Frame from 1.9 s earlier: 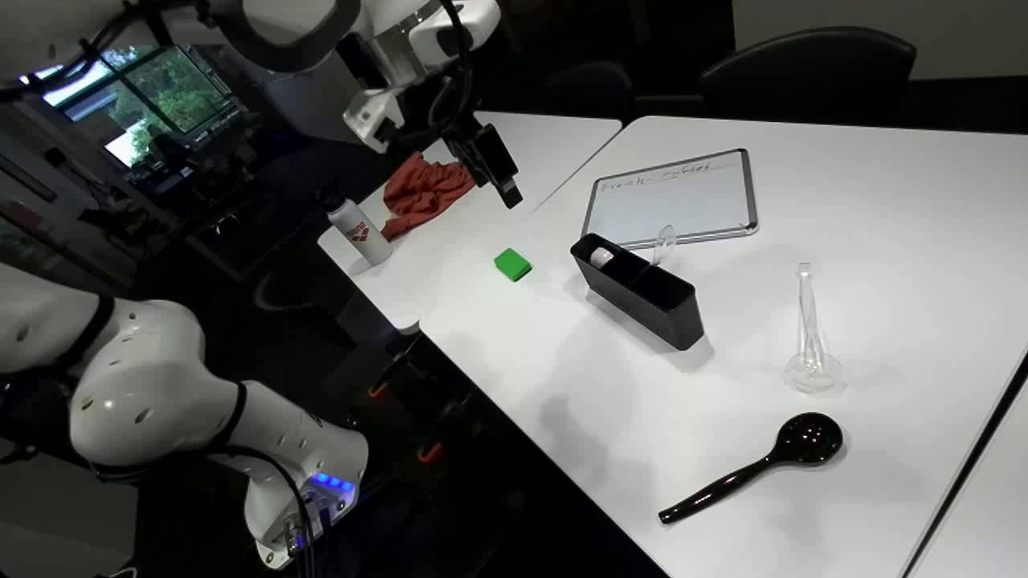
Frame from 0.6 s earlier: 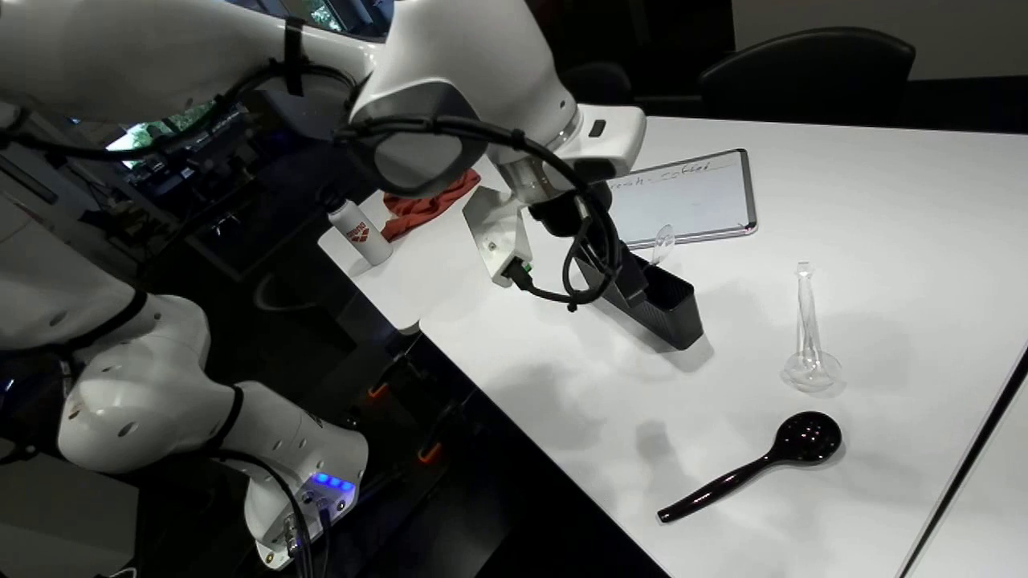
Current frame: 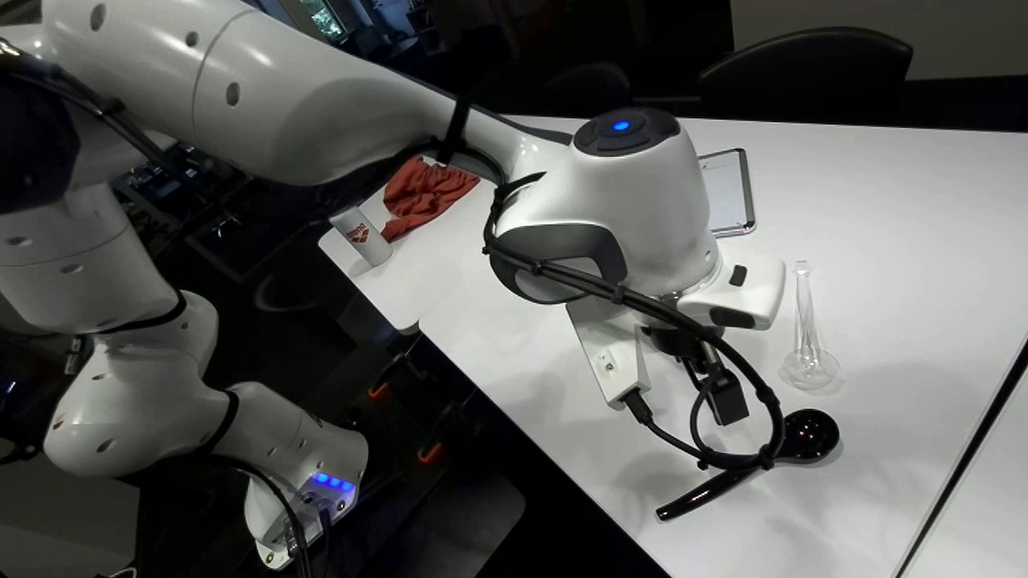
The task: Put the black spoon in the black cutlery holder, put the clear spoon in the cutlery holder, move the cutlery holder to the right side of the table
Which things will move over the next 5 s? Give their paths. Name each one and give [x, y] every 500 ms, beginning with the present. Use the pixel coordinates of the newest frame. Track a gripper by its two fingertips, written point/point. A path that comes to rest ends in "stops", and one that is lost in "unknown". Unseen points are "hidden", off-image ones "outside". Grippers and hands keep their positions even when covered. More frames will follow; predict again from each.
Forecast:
black serving spoon: [761, 464] [761, 464] [761, 464] [761, 464] [761, 464] [761, 464] [770, 449] [756, 384] [740, 313] [719, 255] [695, 214]
gripper: [726, 417]/[686, 361] [751, 423]/[710, 366] [756, 441]/[714, 384] [767, 461]/[725, 403] [791, 473]/[745, 413] [799, 476]/[759, 427] [788, 454]/[776, 439] [786, 435]/[776, 424] [764, 341]/[754, 331] [725, 249]/[718, 241] [724, 222]/[718, 215]

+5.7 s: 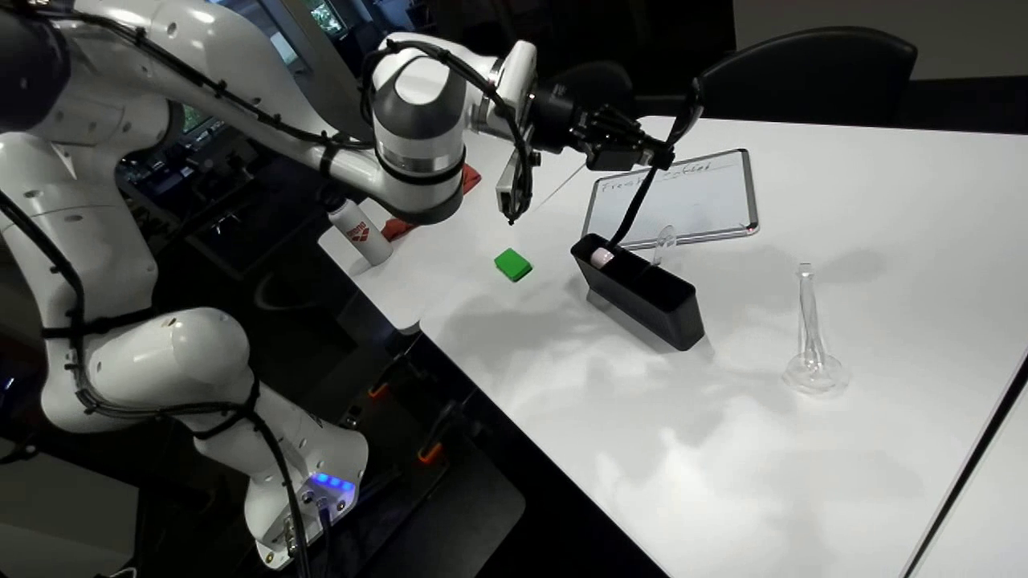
black serving spoon: [662, 159] [646, 181] [648, 183] [645, 184] [645, 198] [647, 216] [649, 231] [649, 240] stops
gripper: [671, 158]/[670, 152] [653, 183]/[655, 175] [656, 180]/[658, 172] [651, 182]/[652, 175] [652, 193]/[653, 186] [652, 210]/[652, 204] [656, 231]/[656, 225] [653, 240]/[653, 226] [637, 220]/[637, 192] [636, 190]/[633, 160] [676, 197]/[675, 161]

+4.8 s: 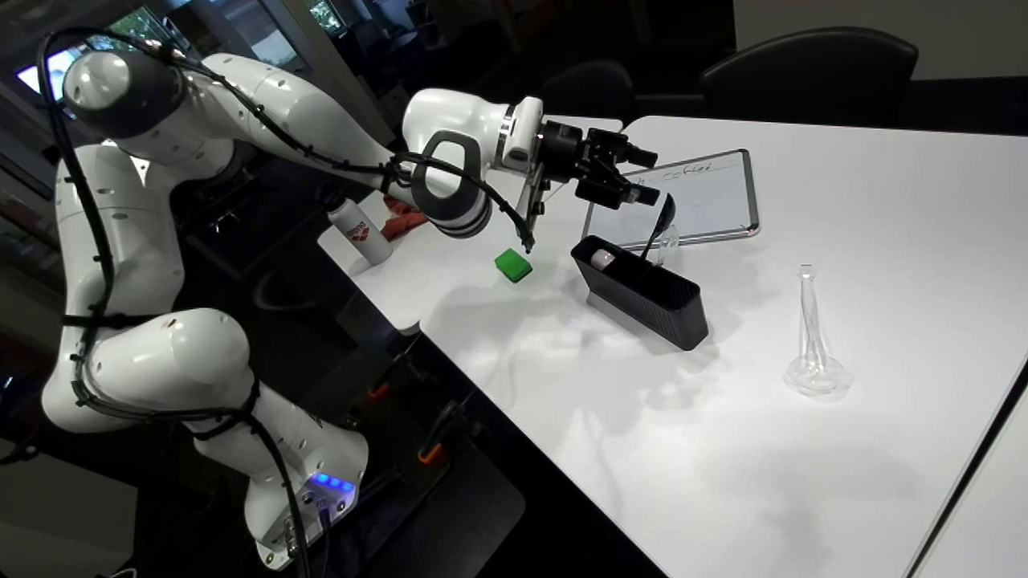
gripper: [658, 193]/[655, 160] [714, 184]/[702, 151] [746, 187]/[703, 168] [744, 203]/[698, 186] [802, 221]/[729, 214] [872, 277]/[775, 279] [878, 290]/[782, 293] [864, 293]/[776, 304] [855, 302]/[778, 322] [853, 319]/[782, 340] [846, 334]/[796, 348]

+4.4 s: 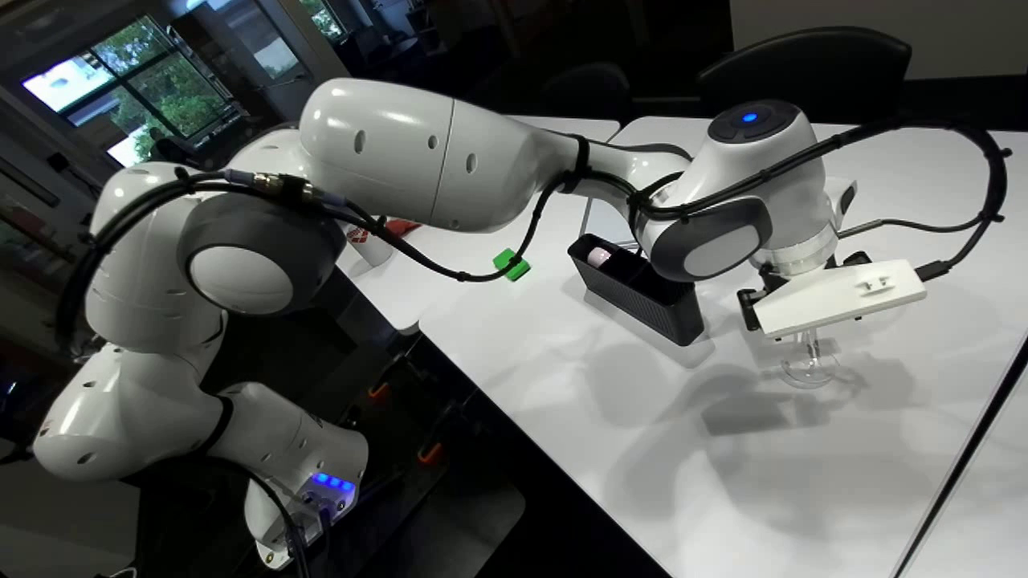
clear plastic spoon: [810, 339] [810, 339] [819, 331] [830, 322] [837, 291] [843, 274] [837, 217] [801, 214] [795, 180] [744, 185] [702, 196]
gripper: [853, 316]/[781, 337] [849, 332]/[791, 347] [833, 340]/[816, 344] [849, 332]/[845, 332] [865, 306]/[860, 307] [878, 285]/[871, 286] [887, 220]/[881, 224] [845, 221]/[840, 225] [822, 178]/[818, 181] [751, 166]/[750, 168] [716, 191]/[715, 193]

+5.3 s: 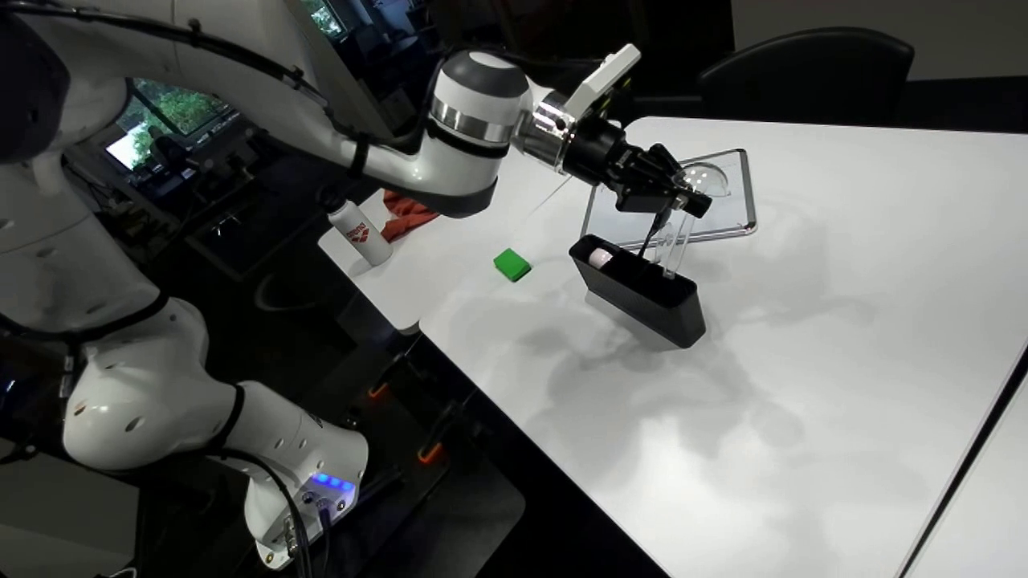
clear plastic spoon: [689, 212] [685, 234] [681, 249] [687, 269] [692, 281] stops
gripper: [705, 207]/[705, 209] [699, 231]/[698, 233] [694, 244]/[694, 246] [695, 246]/[694, 250] [694, 224]/[692, 245] [687, 179]/[684, 210] [652, 148]/[645, 188] [589, 171]/[556, 215] [574, 187]/[536, 229] [577, 193]/[538, 234] [598, 226]/[560, 263]

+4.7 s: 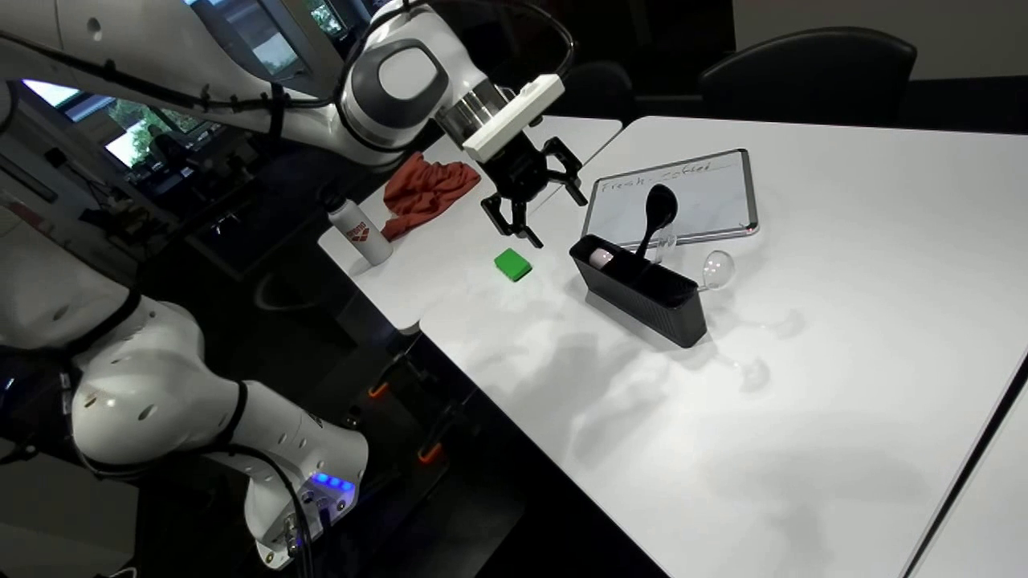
black serving spoon: [646, 236] [646, 236] [646, 236] [645, 236] [642, 238] [659, 229] [676, 221] [698, 211] [792, 171] [859, 186] [880, 247]
clear plastic spoon: [692, 281] [692, 281] [692, 281] [692, 281] [692, 279] [709, 279] [725, 278] [748, 276] [860, 253] [922, 284] [920, 350]
black cutlery holder: [638, 291] [638, 291] [638, 291] [638, 291] [641, 292] [655, 287] [668, 281] [687, 275] [774, 252] [834, 265] [838, 313]
gripper: [582, 205]/[543, 244] [604, 234]/[569, 270] [612, 252]/[581, 288] [614, 267]/[583, 302] [611, 284]/[595, 302] [609, 288]/[607, 290] [613, 285]/[611, 287] [652, 258]/[650, 260] [726, 230]/[724, 232] [785, 234]/[781, 236] [798, 280]/[794, 281]

